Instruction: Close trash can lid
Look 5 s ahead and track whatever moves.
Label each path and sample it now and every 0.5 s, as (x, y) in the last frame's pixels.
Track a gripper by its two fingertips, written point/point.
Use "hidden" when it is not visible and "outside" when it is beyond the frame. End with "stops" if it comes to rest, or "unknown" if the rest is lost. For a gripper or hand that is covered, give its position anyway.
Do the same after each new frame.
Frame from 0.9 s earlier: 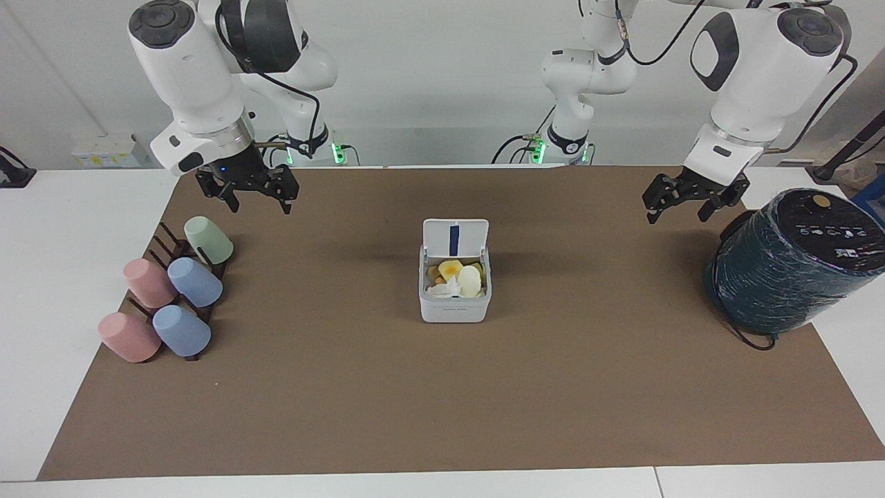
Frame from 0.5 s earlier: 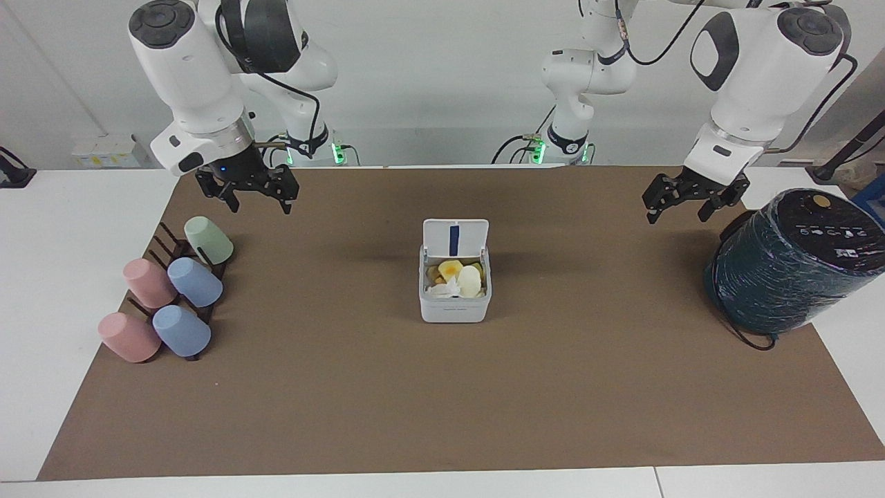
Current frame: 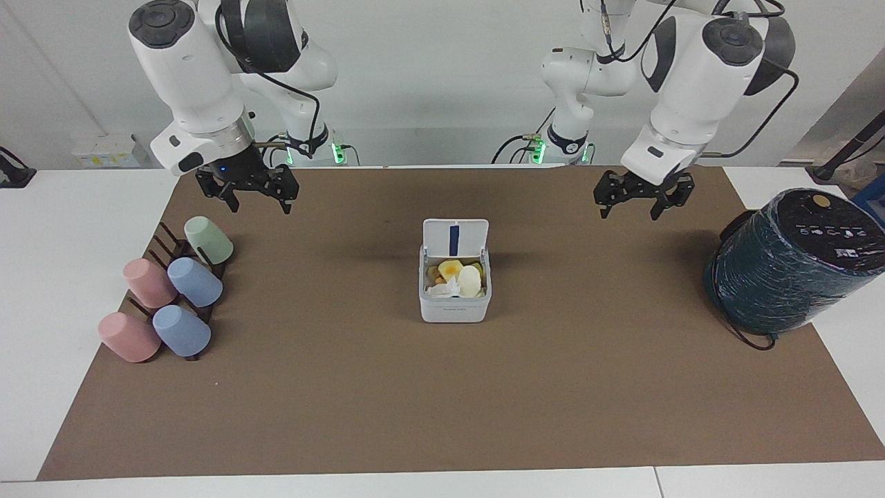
white trash can lid: (455, 238) (455, 238) (455, 238) (455, 240) (455, 253) (455, 267) stops
robot's left gripper: (607, 216)/(654, 217) (539, 203)/(557, 203) (477, 193)/(485, 193) (460, 221)/(467, 222) (463, 258)/(467, 258) (460, 285)/(463, 285) (458, 294)/(460, 294) (468, 294)/(471, 293) (541, 287)/(545, 287) (639, 283)/(645, 282) (671, 243)/(699, 240)

